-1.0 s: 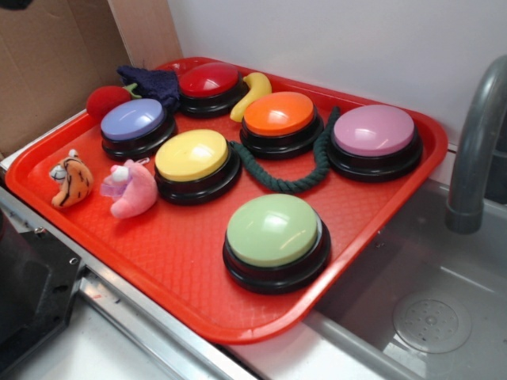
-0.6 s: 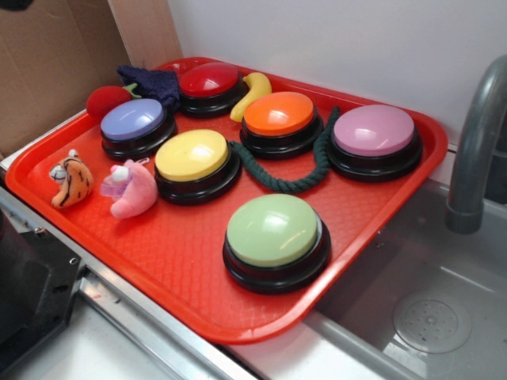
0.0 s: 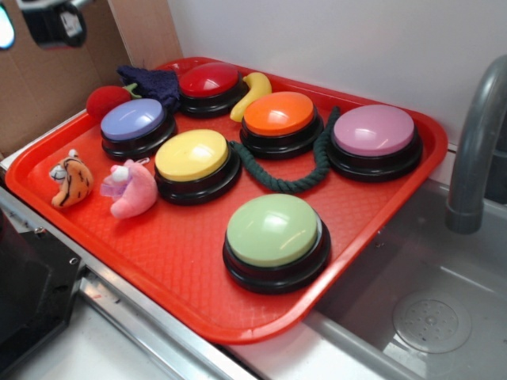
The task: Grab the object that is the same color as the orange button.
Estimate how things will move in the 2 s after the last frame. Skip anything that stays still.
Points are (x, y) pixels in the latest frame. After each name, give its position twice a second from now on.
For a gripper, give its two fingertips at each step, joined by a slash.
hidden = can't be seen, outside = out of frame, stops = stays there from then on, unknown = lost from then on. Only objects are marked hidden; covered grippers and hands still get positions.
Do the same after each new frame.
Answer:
orange tiger plush toy: (72, 180) (72, 180) (72, 180) (70, 180) (64, 164)
robot's right gripper: (8, 46)/(67, 44) (18, 113)/(81, 105) (40, 167)/(100, 156) (47, 186)/(104, 173) (58, 174)/(94, 167)

